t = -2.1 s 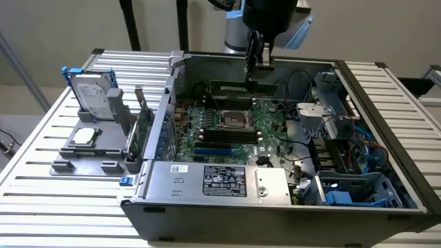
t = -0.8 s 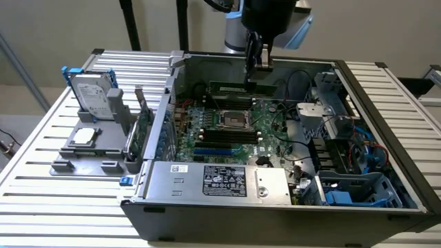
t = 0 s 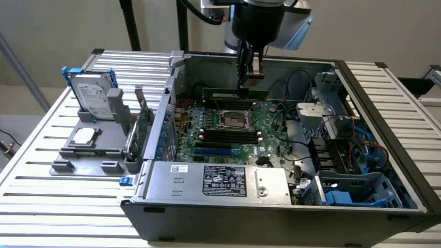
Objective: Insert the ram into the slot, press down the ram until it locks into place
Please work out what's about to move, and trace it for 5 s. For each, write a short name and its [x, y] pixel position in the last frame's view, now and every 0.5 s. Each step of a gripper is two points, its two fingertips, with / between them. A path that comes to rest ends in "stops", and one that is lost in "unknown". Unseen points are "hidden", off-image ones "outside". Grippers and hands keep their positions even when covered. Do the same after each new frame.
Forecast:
green RAM stick: [236, 95] [236, 99] [236, 102] [236, 104] [236, 107] [235, 109] [235, 111] [234, 114] [234, 116] [233, 119] [233, 122]
gripper: [244, 85]/[244, 86] [243, 89]/[243, 89] [245, 92]/[245, 93] [246, 96]/[246, 97] [243, 99]/[244, 99] [241, 101]/[242, 101] [241, 102]/[241, 103] [241, 105]/[241, 106] [240, 108]/[240, 109] [240, 111]/[240, 111] [239, 113]/[239, 114]

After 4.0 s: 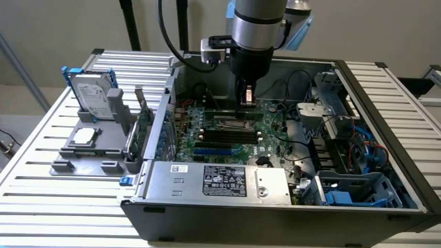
green RAM stick: [234, 116] [233, 119] [233, 122] [233, 124] [233, 127] [232, 129] [232, 131] stops
gripper: [240, 108]/[240, 109] [240, 111]/[240, 111] [239, 113]/[239, 114] [238, 116]/[238, 117] [238, 119]/[238, 119] [238, 120]/[238, 121] [238, 122]/[238, 123] stops

